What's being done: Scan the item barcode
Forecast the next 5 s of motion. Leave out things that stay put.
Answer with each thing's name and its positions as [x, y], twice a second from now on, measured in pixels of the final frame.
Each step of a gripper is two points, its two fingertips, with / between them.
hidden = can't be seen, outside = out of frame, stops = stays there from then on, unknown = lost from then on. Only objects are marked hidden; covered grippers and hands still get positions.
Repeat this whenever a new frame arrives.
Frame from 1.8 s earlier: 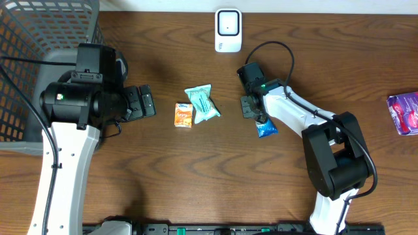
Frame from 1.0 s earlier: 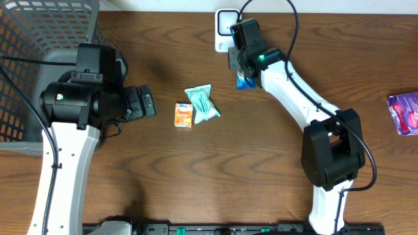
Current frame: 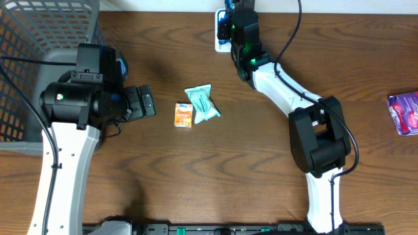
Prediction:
blue Oreo packet: [227, 18] [246, 24] [319, 58] [381, 87] [383, 89] stops
mint green wipes packet: [202, 104] [202, 104] [202, 104] [202, 104] [202, 104] [202, 104] [202, 104] [202, 104] [203, 104] [213, 103] [261, 90]
right gripper: [223, 25]/[233, 24] [240, 30]/[251, 29] [312, 54]/[323, 56] [374, 75]/[386, 80] [374, 75]/[390, 83] [337, 73]/[359, 85] [266, 87]/[288, 93] [208, 99]/[229, 101] [204, 104]/[218, 106] [214, 105]/[222, 106] [253, 93]/[263, 91]

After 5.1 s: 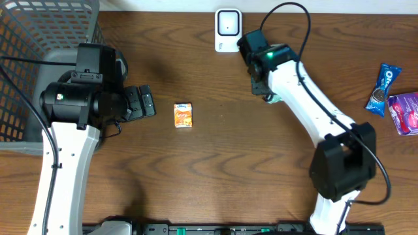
mint green wipes packet: [271, 87] hidden [276, 98] [278, 103] [278, 103] [278, 103] [278, 103] [276, 105] [272, 106] [268, 105] [263, 103]
right gripper: [261, 90]/[271, 87] [260, 106]/[268, 99] [230, 104]/[247, 99] [275, 91]/[292, 89] [264, 104]/[287, 105] [266, 101]/[288, 103] [276, 92]/[295, 96] [271, 99]/[291, 102] [267, 91]/[289, 93] [261, 102]/[282, 105] [257, 106]/[276, 109]

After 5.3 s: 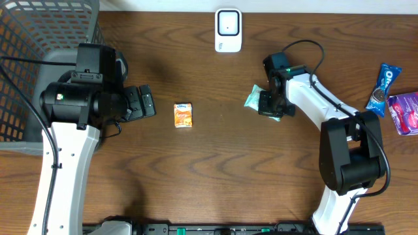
mint green wipes packet: [265, 103] [269, 104] [271, 105] [271, 105] [271, 105] [271, 105] [270, 100] [268, 79] [269, 55] [263, 80] [255, 97]
right gripper: [261, 111]/[281, 114] [269, 101]/[288, 105] [272, 97]/[290, 102] [265, 102]/[283, 108] [274, 89]/[307, 100] [278, 92]/[306, 103] [275, 94]/[283, 99] [270, 77]/[278, 80] [259, 65]/[268, 60] [248, 87]/[257, 78] [225, 112]/[250, 89]

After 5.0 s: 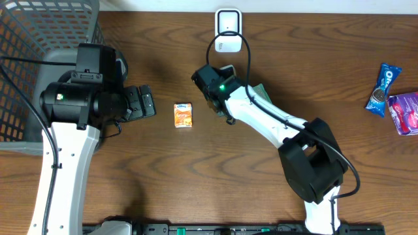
mint green wipes packet: [255, 97] [250, 99] [248, 100] [243, 87] [236, 66] [228, 45] [226, 32] [225, 21] [259, 29] [346, 53] [394, 72]
right gripper: [225, 112]/[250, 89] [230, 95]/[259, 102] [230, 92]/[256, 114] [229, 83]/[248, 102] [227, 68]/[241, 79] [224, 53]/[233, 56] [222, 42]/[230, 44] [220, 32]/[228, 35] [253, 37]/[260, 42] [342, 54]/[350, 60] [396, 64]/[402, 74]

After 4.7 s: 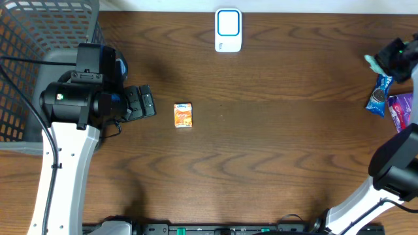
mint green wipes packet: [380, 63] [396, 79] [398, 90] stops
small orange tissue pack: [183, 115] [183, 115] [183, 115] [183, 115] [183, 115] [183, 115] [183, 115] [183, 115] [185, 114] [196, 109] [201, 110]
right gripper: [378, 60]/[385, 67] [391, 63]/[403, 80] [355, 60]/[369, 82] [265, 62]/[266, 74] [192, 89]/[191, 100] [185, 99]/[184, 113] [187, 103]/[187, 120] [176, 105]/[178, 122] [180, 109]/[183, 128] [195, 104]/[204, 120] [195, 101]/[214, 116]

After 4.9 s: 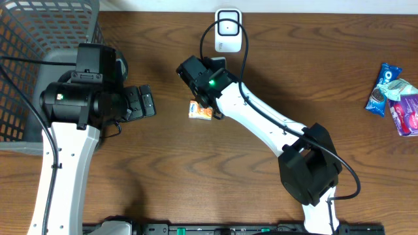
small orange tissue pack: [201, 110] hidden [200, 112] hidden hidden hidden [214, 105] [223, 110] stops
right gripper: [199, 98]/[216, 112] [183, 111]/[209, 132] [188, 108]/[205, 128] [194, 108]/[207, 126] [197, 109]/[210, 124] [203, 103]/[210, 116] [215, 94]/[216, 109] [227, 96]/[227, 111] [228, 96]/[226, 109] [230, 98]/[227, 107] [231, 100]/[229, 109]

